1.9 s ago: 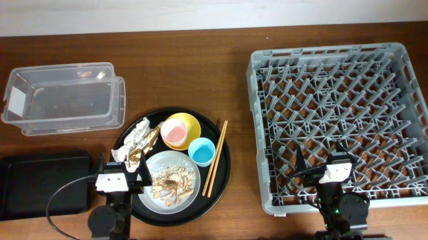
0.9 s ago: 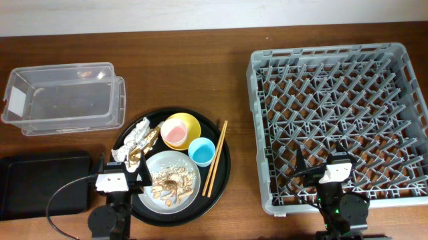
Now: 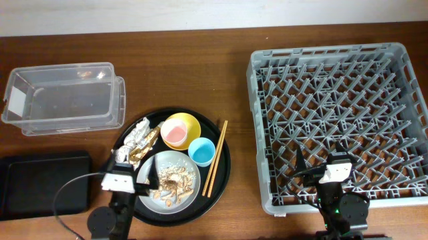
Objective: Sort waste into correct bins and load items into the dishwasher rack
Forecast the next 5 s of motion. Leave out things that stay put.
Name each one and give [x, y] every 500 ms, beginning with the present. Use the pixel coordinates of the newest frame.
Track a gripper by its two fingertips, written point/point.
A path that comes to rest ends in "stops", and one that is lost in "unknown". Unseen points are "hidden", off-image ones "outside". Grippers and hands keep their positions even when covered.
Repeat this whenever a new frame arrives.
robot's left gripper: [117, 150]/[153, 154] [184, 187]/[199, 227] [151, 138]/[182, 165] [150, 126]/[179, 146] [165, 146]/[197, 156] [183, 158]/[216, 166] [183, 150]/[197, 150] [186, 151]/[194, 150] [186, 157]/[193, 156] [183, 160]/[194, 158] [180, 142]/[193, 140]

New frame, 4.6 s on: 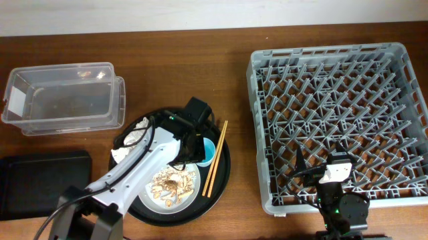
gold wrapper: hidden [144, 144] [144, 144] [144, 144] [144, 144] [144, 144] [144, 144] [146, 144] [147, 141] [142, 130] [133, 109]
crumpled white napkin: [126, 157] [126, 157] [126, 157] [126, 157] [126, 157] [127, 157] [127, 157] [129, 157] [133, 154] [136, 149] hidden
robot's left gripper: [183, 159]/[194, 157] [171, 137]/[184, 135] [118, 131]/[136, 121] [124, 134]/[140, 128] [132, 144]/[146, 140] [135, 142]/[152, 139] [136, 141]/[152, 139] [138, 144]/[153, 142] [145, 143]/[145, 143] [139, 135]/[139, 135] [133, 103]/[133, 103]

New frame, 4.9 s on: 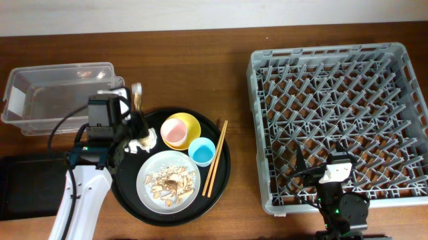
gold wrapper: [139, 112] [97, 89] [73, 80] [93, 98] [93, 97] [93, 97] [93, 97] [93, 97] hidden hidden hidden
crumpled white napkin: [140, 137] [140, 137] [140, 137] [140, 137] [140, 137] [140, 137] [140, 137] [140, 137] [129, 114] hidden hidden
robot's left gripper: [137, 114]/[137, 114] [68, 76]/[68, 76] [62, 83]/[70, 74] [74, 99]/[98, 79] [137, 137]/[164, 126] [127, 144]/[148, 134] [133, 146]/[149, 137] [136, 144]/[149, 137] [148, 139]/[149, 138] [94, 84]/[95, 84] [59, 86]/[70, 74]

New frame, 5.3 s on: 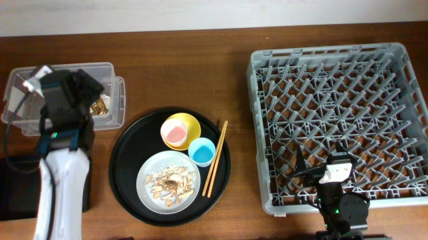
robot's left gripper: [60, 100]/[84, 76] [86, 157]/[115, 131] stops
robot's right gripper: [299, 147]/[335, 143] [299, 147]/[335, 143] [276, 159]/[299, 145] [337, 160]/[336, 137] [276, 123]/[301, 115] [187, 154]/[218, 134] [166, 161]/[194, 140] [174, 163]/[189, 152] [179, 163]/[194, 152] [185, 164]/[196, 156] [188, 165]/[196, 159]

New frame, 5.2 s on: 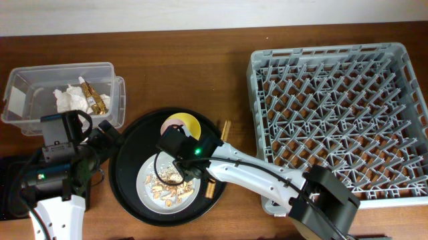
blue cup: hidden hidden [294, 88] [294, 79] [294, 79] [295, 83] [304, 93] [309, 99] stops
robot's right gripper: [192, 162]/[192, 161] [197, 135]/[198, 135] [294, 81]/[294, 81] [310, 66]/[310, 66] [304, 72]/[304, 72] [306, 80]/[307, 82] [346, 87]/[348, 89] [322, 78]/[322, 78] [312, 82]/[312, 82] [320, 93]/[320, 93] [308, 83]/[308, 83]

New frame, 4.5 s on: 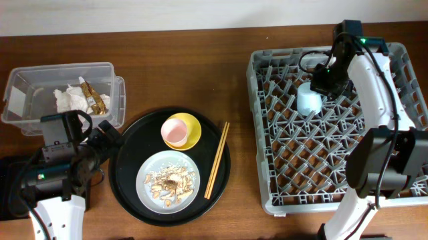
wooden chopstick: [219, 161] [219, 161] [219, 161] [219, 161] [219, 161] [219, 161] [219, 161] [219, 162] [248, 139] [290, 109] [279, 122]
wooden chopstick: [216, 160] [216, 160] [216, 160] [216, 160] [216, 160] [216, 160] [210, 159] stops
robot's right gripper: [320, 93]/[320, 93] [308, 83]/[308, 83] [329, 91]/[330, 91] [252, 101]/[270, 101] [222, 144]/[230, 144] [218, 158]/[225, 159] [219, 159]/[223, 160] [218, 160]/[219, 160] [238, 123]/[238, 123] [292, 105]/[293, 104] [282, 105]/[295, 104]

